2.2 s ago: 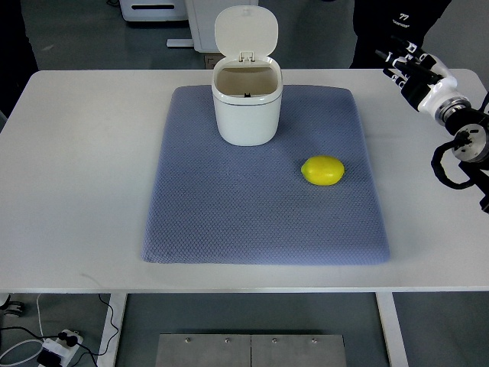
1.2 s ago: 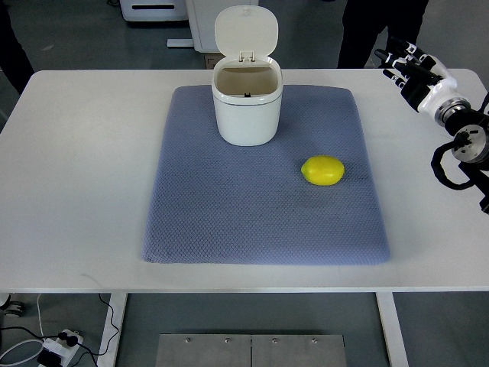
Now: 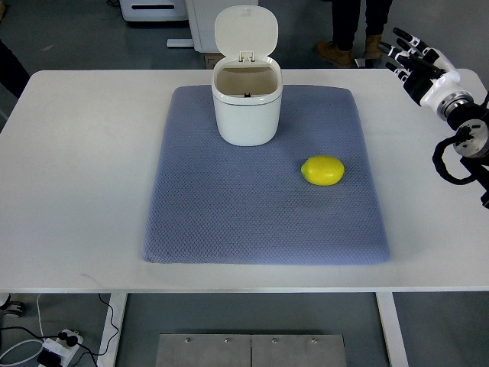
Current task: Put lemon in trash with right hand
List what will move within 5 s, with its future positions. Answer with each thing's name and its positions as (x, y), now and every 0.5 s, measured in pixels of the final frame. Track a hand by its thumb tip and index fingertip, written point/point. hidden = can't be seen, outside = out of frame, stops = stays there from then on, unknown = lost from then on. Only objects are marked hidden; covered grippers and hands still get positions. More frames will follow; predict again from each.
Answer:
black and white robot hand: (378, 45)/(394, 30) (395, 38)/(414, 25) (370, 53)/(389, 34) (357, 70)/(372, 43) (358, 99)/(367, 64) (345, 146)/(347, 104) (318, 176)/(316, 134) (308, 185)/(305, 144) (315, 188)/(312, 149) (320, 188)/(315, 155) (315, 183)/(310, 153)

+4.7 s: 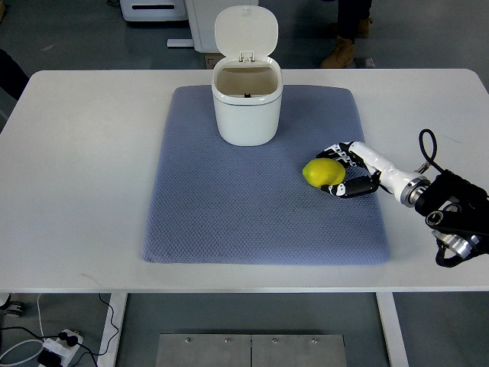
yellow lemon: (324, 174) (314, 167) (323, 152) (347, 119) (352, 86) (293, 66) (259, 56) (253, 49) (257, 49) hidden hidden
black and white robot hand: (322, 187)/(316, 158) (311, 181)/(307, 151) (320, 166)/(315, 136) (343, 134)/(340, 102) (347, 100)/(346, 67) (289, 80)/(288, 48) (254, 70)/(254, 38) (248, 62)/(249, 31) (251, 61)/(253, 31) (238, 83)/(238, 48) (232, 104)/(228, 63)

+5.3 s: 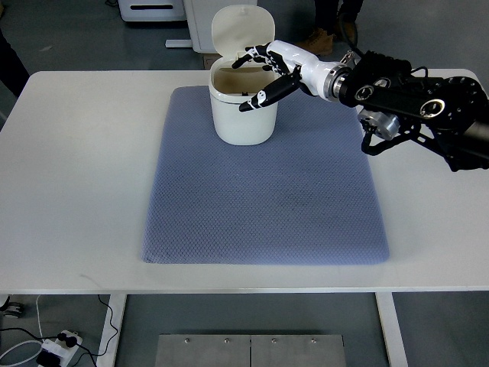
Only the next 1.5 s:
black and white robot hand: (240, 108)/(233, 67) (293, 88)/(288, 43) (359, 102)/(366, 68) (357, 95)/(371, 74)

